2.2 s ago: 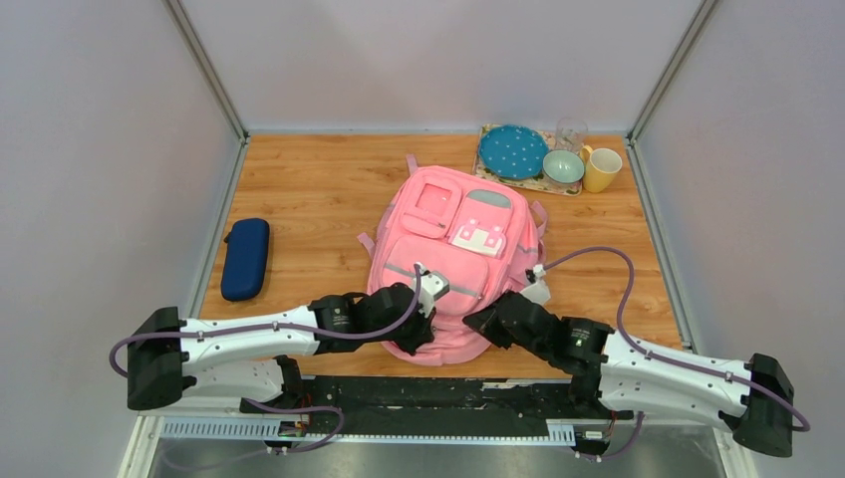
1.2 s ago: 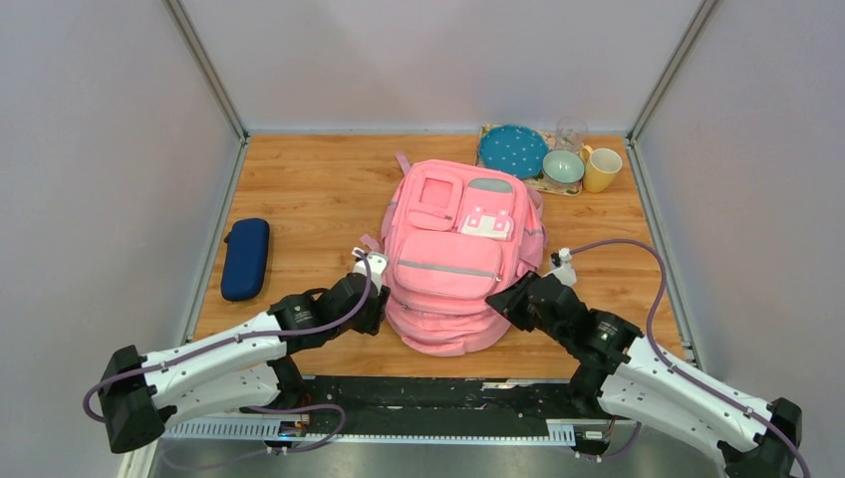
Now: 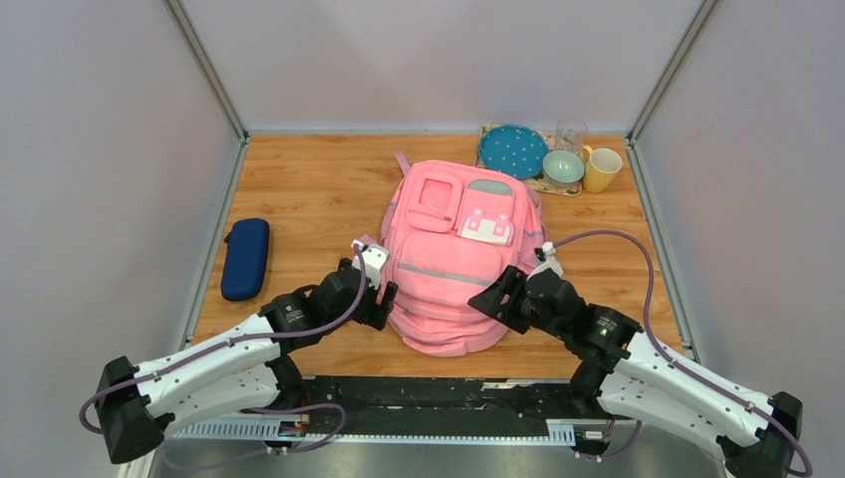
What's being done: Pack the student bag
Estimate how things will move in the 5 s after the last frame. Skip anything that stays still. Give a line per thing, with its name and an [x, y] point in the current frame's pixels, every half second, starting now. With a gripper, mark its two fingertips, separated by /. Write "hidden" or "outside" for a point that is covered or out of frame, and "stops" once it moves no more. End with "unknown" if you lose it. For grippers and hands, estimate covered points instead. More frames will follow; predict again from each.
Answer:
navy blue pencil case: [246, 259] [246, 259] [246, 259] [247, 259] [247, 258] [274, 243] [318, 268] [336, 284] [353, 299] stops
robot's left gripper: [363, 289]/[391, 304] [277, 250]/[310, 242] [230, 240]/[261, 227] [229, 268]/[258, 252] [216, 261]/[245, 245] [253, 248]/[277, 233] [302, 271]/[321, 259] [330, 296]/[348, 287] [338, 314]/[355, 305] stops
robot's right gripper: [470, 301]/[488, 311] [448, 303]/[473, 309] [451, 309]/[475, 314] [455, 312]/[479, 317] [450, 316]/[476, 320] [449, 316]/[476, 320] [455, 316]/[480, 321] [452, 314]/[476, 319] [401, 321]/[426, 321] [364, 329]/[387, 329] [364, 318]/[379, 319]

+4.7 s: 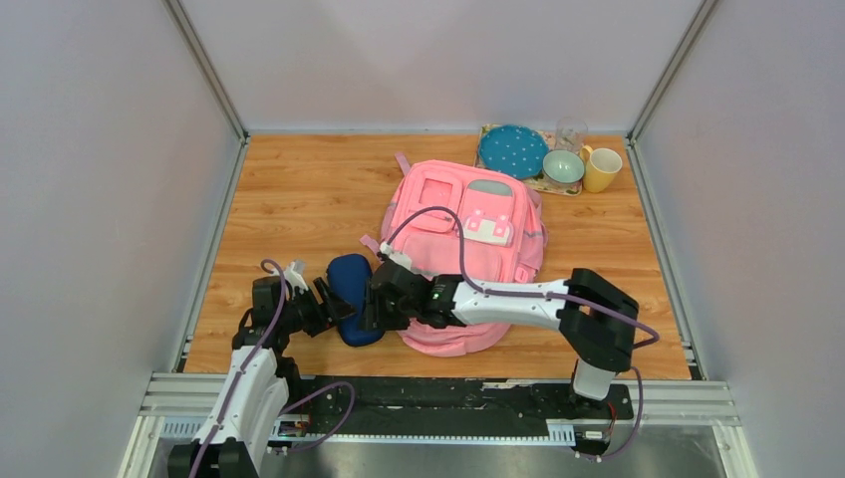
navy blue pencil case: [354, 300] [356, 297] [358, 294] [357, 285] [362, 268] [378, 255] [394, 258] [405, 260] [405, 264] [405, 263] [467, 260]
robot's left gripper: [341, 320]/[356, 310] [341, 319]/[356, 309] [346, 313]/[358, 304] [348, 310]/[356, 305] [336, 279]/[345, 276] [362, 265]/[366, 264] [376, 270]/[379, 269] [388, 275]/[391, 275] stops
robot's right gripper: [359, 324]/[374, 324] [364, 315]/[381, 315] [361, 316]/[377, 316] [355, 318]/[381, 317] [385, 302]/[414, 300] [438, 298]/[462, 302] [426, 300]/[451, 304] [407, 303]/[431, 307] [399, 297]/[417, 301] [401, 295]/[406, 297] [430, 295]/[433, 296]

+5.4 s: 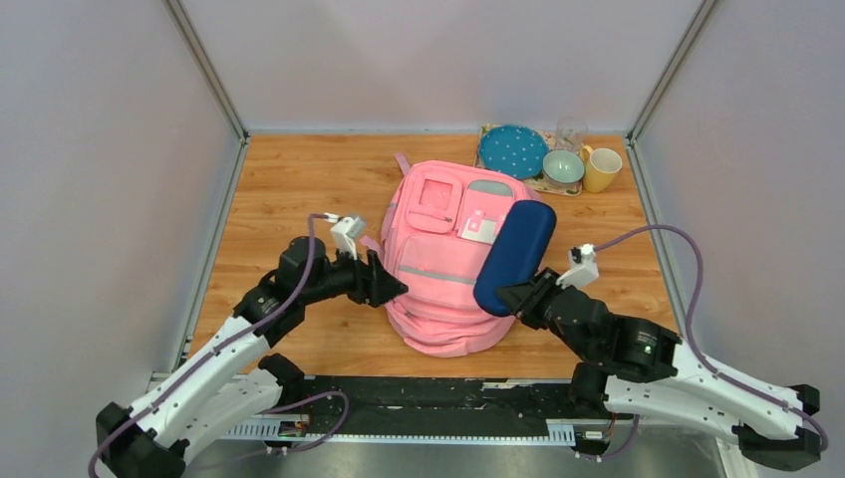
pink backpack: [461, 254] [461, 254] [461, 254] [461, 254] [461, 253] [460, 251] [460, 249] [458, 247] [454, 250] [448, 254] [443, 258]
navy blue pencil case: [515, 257] [584, 261] [587, 267] [581, 270] [578, 272] [565, 279] [531, 294] [502, 301] [489, 295] [481, 284] [473, 277]
robot's left gripper: [388, 279]/[407, 287] [420, 288]/[437, 317] [435, 279]/[446, 311] [442, 284]/[453, 314] [448, 296]/[448, 296] [448, 283]/[448, 283] [452, 264]/[452, 264] [451, 257]/[451, 257] [457, 258]/[457, 258] [443, 267]/[443, 267] [431, 270]/[431, 270]
robot's right gripper: [499, 290]/[502, 292] [564, 292]/[568, 294] [565, 295]/[569, 298] [558, 298]/[561, 301] [556, 300]/[559, 303] [556, 305]/[559, 308] [528, 322]/[531, 324] [491, 326]/[493, 329] [476, 327]/[478, 330] [458, 304]/[461, 307] [463, 293]/[479, 304]

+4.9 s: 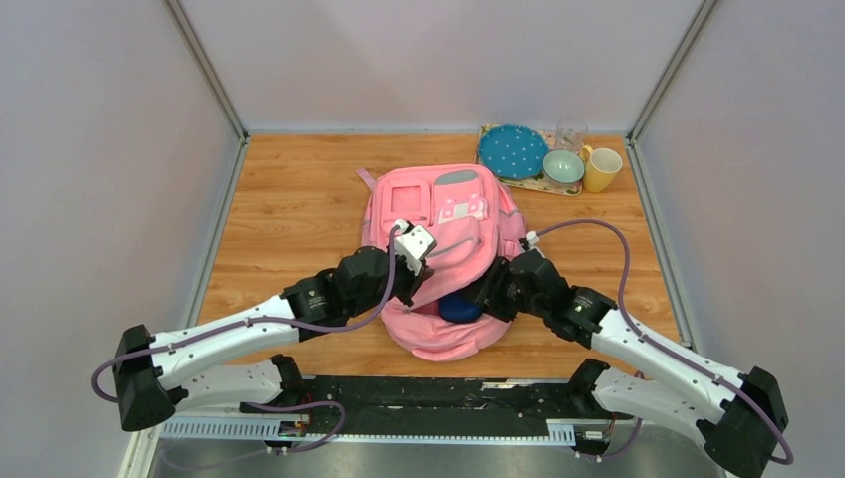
navy blue pencil case: [474, 276] [472, 280] [469, 285] [466, 282] [458, 286] [457, 260] [458, 261] [458, 261] [453, 257] hidden hidden
robot's right gripper: [462, 293]/[474, 302] [476, 303]/[489, 313] [465, 318]/[468, 319] [465, 310]/[467, 311] [456, 313]/[459, 314] [457, 277]/[461, 279] [482, 286]/[488, 289] [462, 311]/[462, 311] [471, 273]/[473, 274] [466, 298]/[471, 300] [452, 285]/[459, 289]

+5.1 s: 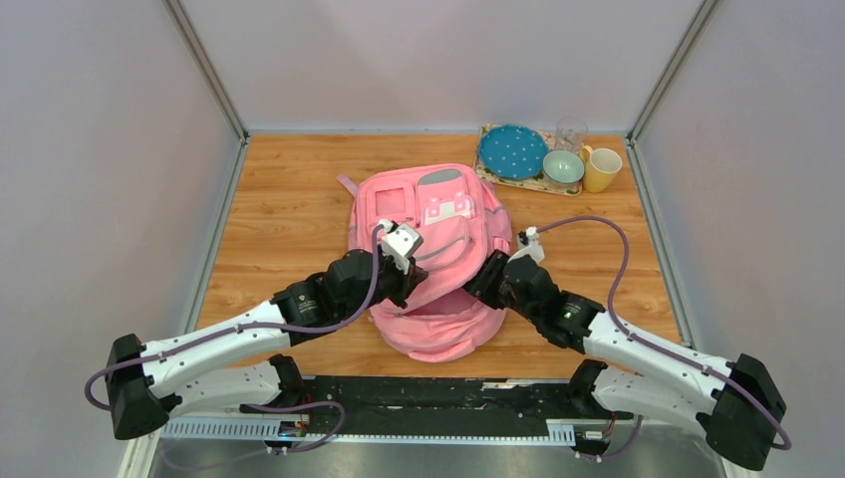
robot's left gripper: [427, 273]/[427, 273] [427, 274]/[427, 274] [406, 269]/[431, 285] [350, 285]/[377, 288] [360, 294]/[383, 294] [353, 295]/[376, 292] [372, 301]/[382, 298] [384, 297]/[384, 297] stops
robot's right gripper: [457, 277]/[466, 282] [477, 298]/[486, 305] [500, 316]/[511, 324] [482, 322]/[493, 326] [439, 334]/[454, 334] [434, 331]/[449, 332] [427, 333]/[444, 334] [405, 329]/[424, 332] [399, 328]/[417, 334] [402, 326]/[419, 333] [407, 326]/[415, 330]

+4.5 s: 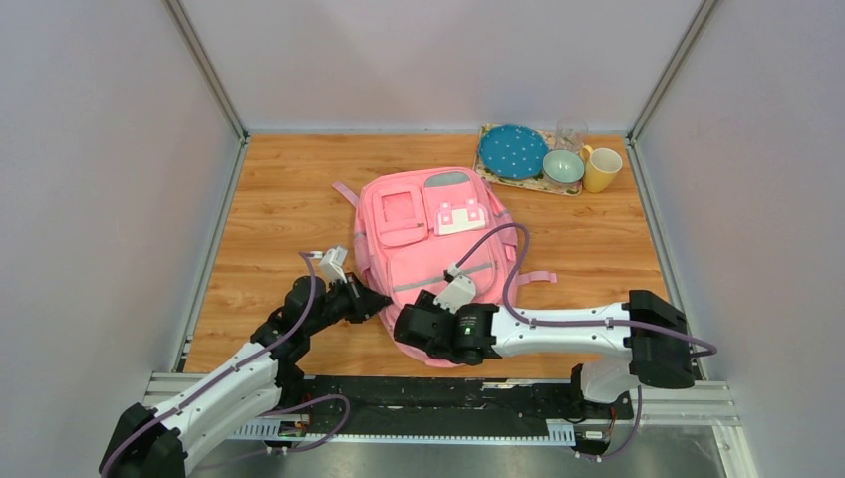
robot's left gripper: [391, 299]/[391, 299] [391, 298]/[391, 298] [390, 298]/[390, 298] [390, 298]/[390, 298] [389, 299]/[389, 299] [386, 296]/[386, 296] [372, 286]/[372, 286] [354, 289]/[374, 285] [365, 309]/[377, 298] [378, 306]/[378, 306] [367, 294]/[367, 294]
robot's right gripper: [403, 326]/[419, 333] [407, 327]/[414, 330] [410, 328]/[416, 330] [415, 329]/[417, 330] [416, 329]/[417, 329] [418, 329]/[418, 329] [439, 325]/[439, 325] [429, 323]/[429, 323] [427, 323]/[427, 323] [426, 323]/[426, 323] [438, 317]/[438, 317]

